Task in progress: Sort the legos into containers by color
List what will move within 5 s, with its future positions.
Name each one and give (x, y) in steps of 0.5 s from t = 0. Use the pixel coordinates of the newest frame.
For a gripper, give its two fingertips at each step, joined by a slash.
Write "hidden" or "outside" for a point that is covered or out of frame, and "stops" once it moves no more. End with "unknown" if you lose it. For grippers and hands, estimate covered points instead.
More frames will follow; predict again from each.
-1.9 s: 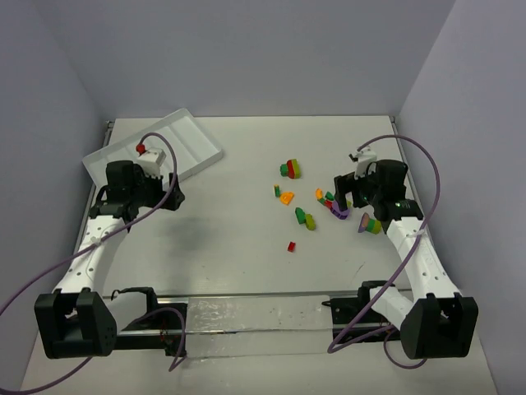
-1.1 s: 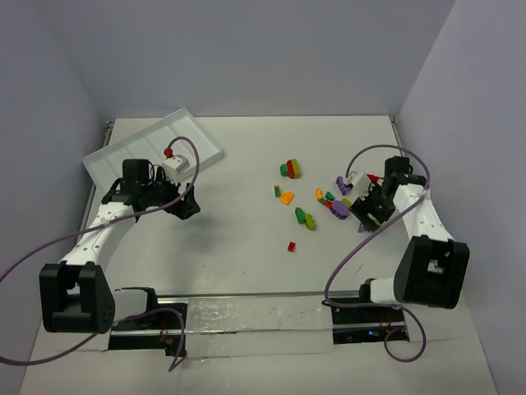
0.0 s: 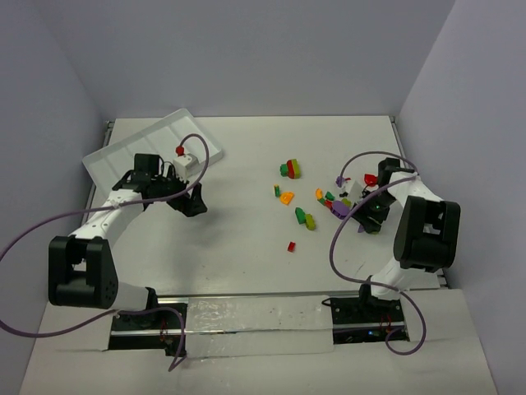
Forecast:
small purple lego: (363, 223) hidden hidden hidden (233, 203) (232, 200) (231, 199) (149, 184) (112, 183) (110, 186) (115, 186)
robot's left gripper: (191, 197)/(207, 209) (192, 196)/(208, 208) (195, 190)/(211, 196) (211, 176)/(221, 173) (230, 184)/(238, 180) (236, 188)/(241, 186) (236, 189)/(239, 187) (148, 169)/(152, 165) (104, 179)/(111, 174) (95, 179)/(103, 174) (96, 172)/(113, 162)
robot's right gripper: (367, 232)/(372, 218) (367, 230)/(370, 222) (353, 206)/(356, 198) (278, 197)/(280, 187) (243, 208)/(245, 198) (242, 205)/(244, 195) (242, 204)/(245, 194) (247, 202)/(250, 192) (245, 199)/(248, 189) (243, 197)/(246, 188) (240, 193)/(243, 184)

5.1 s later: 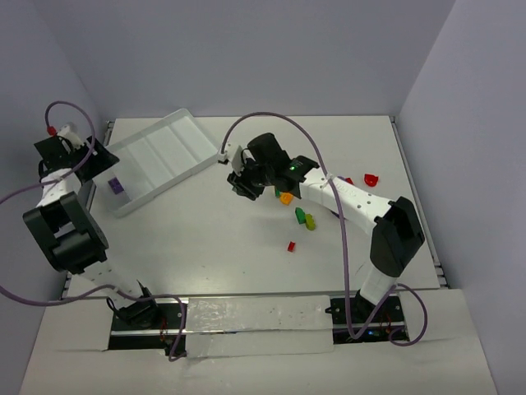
green square lego: hidden (218, 179) (215, 184) (215, 186) (187, 172) (156, 162) (144, 171) (134, 179) stops
robot's left gripper: (104, 168)/(120, 158) (196, 166)/(208, 164) (215, 177)/(222, 173) (219, 183)/(223, 181) (212, 184)/(215, 181) (145, 158)/(154, 156) (130, 172)/(139, 170) (123, 174)/(138, 170) (124, 160)/(145, 158) (132, 158)/(153, 157) (136, 158)/(156, 156)
robot's right gripper: (238, 192)/(242, 183) (217, 186)/(221, 177) (215, 191)/(219, 182) (216, 191)/(220, 182) (213, 196)/(225, 172) (226, 194)/(239, 172) (250, 189)/(265, 170) (269, 188)/(286, 171) (305, 213)/(316, 200) (306, 220)/(317, 211) (306, 224)/(316, 217)

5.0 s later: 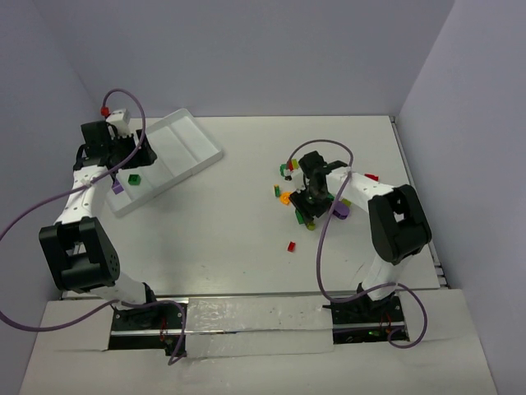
green rounded lego: (300, 216) (299, 216) (261, 174) (237, 174) (227, 174) (212, 177) (140, 170) (121, 164) (126, 168) hidden hidden
lime rounded lego: (310, 221) (310, 220) hidden hidden hidden hidden hidden hidden (240, 173) (223, 175) (216, 179)
robot's left gripper: (136, 158)/(156, 156) (150, 173)/(167, 166) (187, 172)/(199, 163) (214, 175)/(224, 165) (221, 177)/(228, 170) (212, 176)/(216, 173) (126, 170)/(135, 167) (114, 164)/(123, 162) (115, 161)/(133, 157) (192, 154)/(206, 154) (216, 171)/(228, 168)
robot's right gripper: (306, 224)/(316, 217) (309, 224)/(314, 221) (269, 181)/(274, 177) (239, 182)/(244, 177) (236, 182)/(241, 177) (232, 182)/(237, 177) (248, 171)/(254, 166) (247, 175)/(252, 170) (240, 181)/(245, 177) (224, 182)/(228, 177) (219, 186)/(223, 181)

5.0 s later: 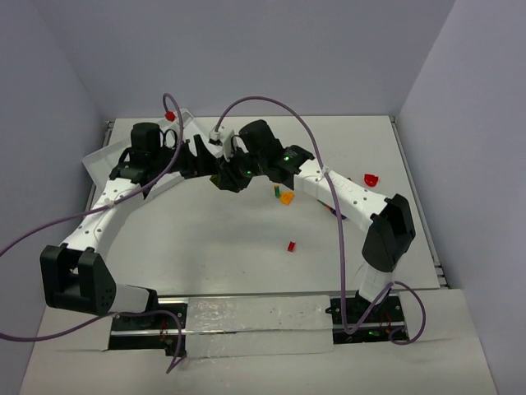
lime rounded lego: (216, 179) (218, 179) hidden (198, 147) (202, 150) (205, 152) (205, 154) (205, 154) (205, 154) (205, 154) hidden
large purple oval lego: (339, 210) (339, 210) (339, 210) (339, 210) (339, 210) (339, 210) (339, 210) (339, 210) (339, 210) (336, 209) (329, 207)
robot's left gripper: (216, 170)/(227, 168) (217, 174)/(227, 172) (219, 176)/(224, 175) (190, 140)/(197, 138) (192, 138)/(200, 136) (190, 136)/(206, 133) (200, 129)/(216, 131) (205, 144)/(220, 147) (208, 148)/(221, 151) stops
robot's right gripper: (219, 186)/(223, 181) (222, 185)/(226, 179) (218, 188)/(232, 170) (249, 173)/(268, 157) (264, 175)/(284, 160) (303, 181)/(323, 170) (349, 195)/(358, 190) (350, 203)/(364, 189) (361, 205)/(361, 183) (345, 209)/(342, 187) (336, 213)/(333, 194)

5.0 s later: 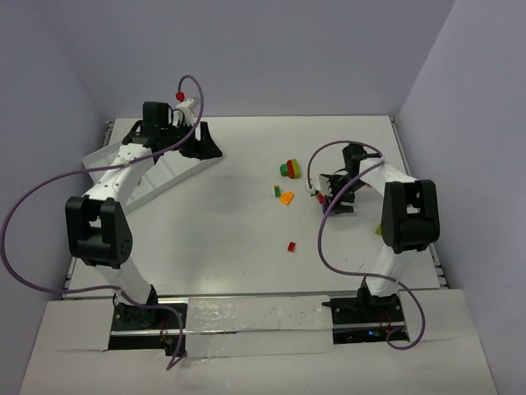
large purple oval lego: (329, 207) (324, 205) (323, 205) (318, 206) (296, 199) (270, 188) (254, 192) (251, 192) (251, 192) (237, 187) (170, 164)
lime square lego: hidden hidden hidden hidden hidden (280, 188) (266, 193) hidden hidden hidden hidden
robot's left gripper: (208, 151)/(222, 153) (208, 151)/(221, 153) (207, 150)/(221, 153) (208, 151)/(221, 153) (209, 163)/(222, 163) (230, 188)/(241, 183) (240, 192)/(246, 186) (246, 192)/(252, 188) (249, 191)/(252, 189) (250, 191)/(253, 188) (204, 168)/(207, 165)
robot's right gripper: (336, 213)/(333, 194) (333, 210)/(332, 195) (332, 218)/(331, 198) (329, 213)/(329, 205) (325, 200)/(326, 191) (281, 196)/(282, 186) (267, 201)/(268, 191) (263, 201)/(264, 191) (260, 206)/(262, 187) (259, 200)/(260, 190) (258, 200)/(259, 190)

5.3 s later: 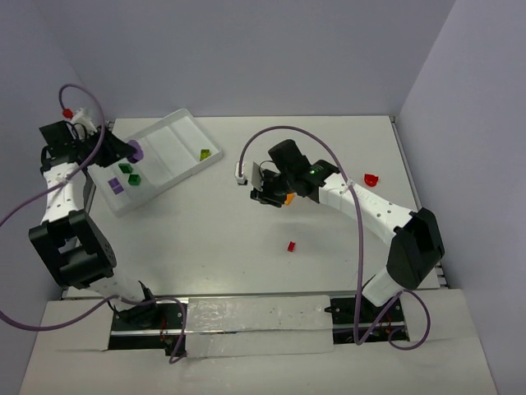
large purple oval lego: (134, 151) (105, 166) (97, 162) (99, 169) stops
lime square lego: hidden hidden hidden hidden hidden (235, 188) (232, 184) (229, 179) (204, 141) (196, 137) (194, 139)
robot's left gripper: (129, 152)/(135, 149) (98, 168)/(106, 164) (90, 161)/(98, 158) (88, 165)/(103, 158) (153, 156)/(161, 148) (227, 177)/(234, 173) (240, 184)/(245, 182) (236, 177)/(240, 175) (201, 133)/(209, 132) (191, 130)/(200, 129) (187, 128)/(202, 127)
robot's right gripper: (261, 202)/(262, 192) (257, 202)/(258, 193) (251, 204)/(252, 194) (250, 202)/(251, 193) (238, 199)/(240, 190) (232, 195)/(234, 186) (232, 194)/(235, 184) (232, 197)/(240, 172) (260, 184)/(273, 163) (275, 183)/(291, 164) (288, 176)/(307, 160)

